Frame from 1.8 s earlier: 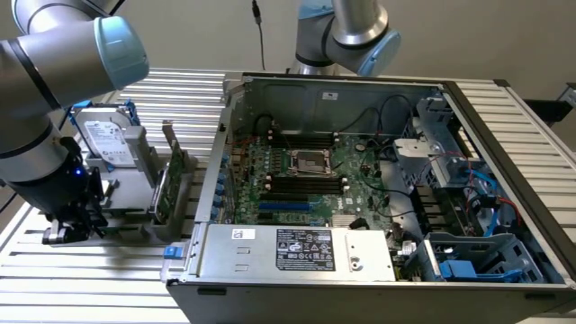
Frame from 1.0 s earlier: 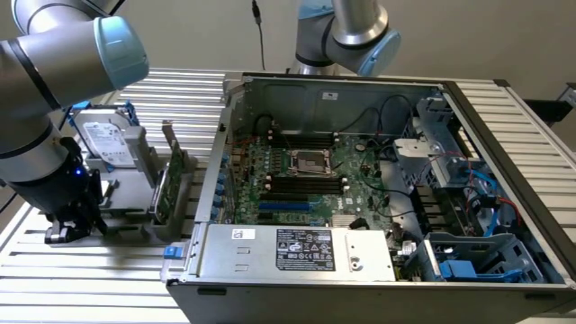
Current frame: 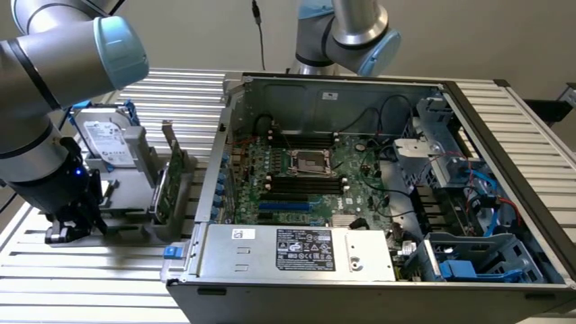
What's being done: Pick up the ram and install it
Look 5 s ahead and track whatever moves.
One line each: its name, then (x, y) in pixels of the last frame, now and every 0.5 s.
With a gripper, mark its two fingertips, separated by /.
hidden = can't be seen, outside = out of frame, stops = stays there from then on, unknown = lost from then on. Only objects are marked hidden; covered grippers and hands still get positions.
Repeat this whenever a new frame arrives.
green RAM stick: (97, 231) (93, 227) (88, 223) (84, 219) (79, 213) (75, 206) (76, 199) (89, 194) (102, 189) (113, 184) (125, 177)
gripper: (99, 231)/(98, 233) (98, 230)/(97, 232) (94, 226)/(93, 228) (88, 219)/(87, 221) (82, 211)/(81, 213) (77, 204)/(76, 207) (79, 199)/(78, 201) (91, 193)/(90, 195) (103, 188)/(102, 190) (116, 182)/(115, 184) (129, 176)/(128, 178)

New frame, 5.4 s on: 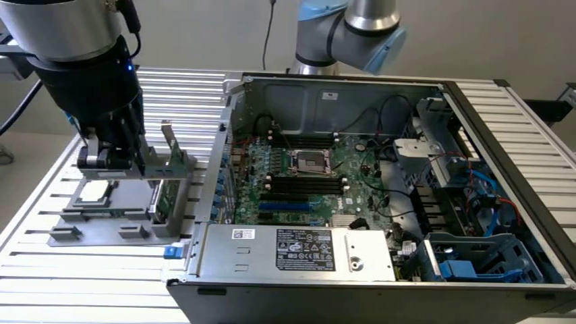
green RAM stick: (133, 172) (136, 163) (142, 156) (153, 149) (168, 144) (184, 142) (203, 141) (220, 141) (238, 142) (255, 142) (269, 141)
gripper: (137, 170)/(137, 172) (140, 160)/(139, 163) (145, 153)/(145, 155) (158, 145)/(157, 148) (174, 141)/(173, 143) (191, 139)/(190, 142) (208, 139)/(208, 142) (226, 140)/(225, 142) (244, 140)/(244, 142) (261, 140)/(261, 143) (278, 139)/(278, 141)

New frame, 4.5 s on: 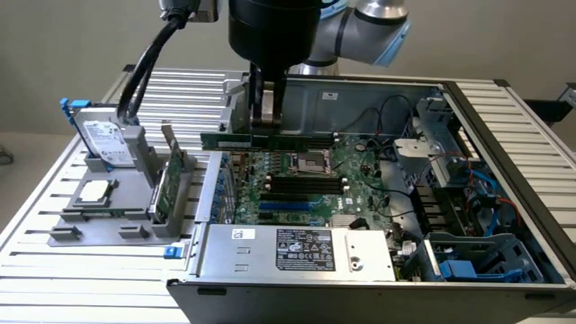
green RAM stick: (255, 142) (269, 141) (283, 139) (295, 139) (301, 140) (307, 142) (310, 143) (312, 144) stops
gripper: (261, 140)/(261, 143) (278, 139)/(278, 141) (290, 137)/(290, 139) (298, 137)/(298, 138) (304, 138)/(305, 140) (311, 141)/(311, 143) (315, 142)/(315, 144) stops

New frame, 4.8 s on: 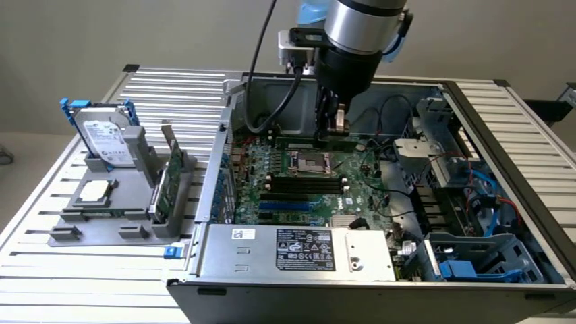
green RAM stick: (316, 145) (314, 145) (313, 145) (311, 145) (311, 145) (311, 146) (311, 146) (311, 147) (310, 147) (309, 148) (306, 152)
gripper: (319, 143)/(319, 145) (319, 141)/(320, 143) (319, 140)/(319, 141) (314, 142)/(314, 144) (312, 145)/(312, 147) (313, 145)/(313, 147) (313, 145)/(313, 147) (313, 145)/(313, 147) (313, 145)/(313, 147) (312, 146)/(312, 148) (307, 150)/(307, 152)

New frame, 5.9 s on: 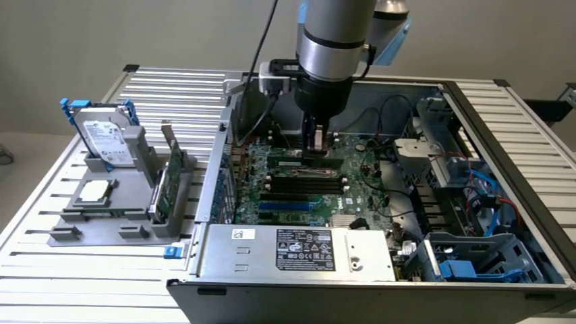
green RAM stick: (305, 163) (306, 166) (308, 170) (309, 173) (309, 176) (308, 178) stops
gripper: (306, 161)/(306, 162) (308, 166)/(308, 167) (309, 168)/(309, 170) (311, 171)/(311, 172) (311, 174)/(311, 176) (310, 176)/(311, 178) stops

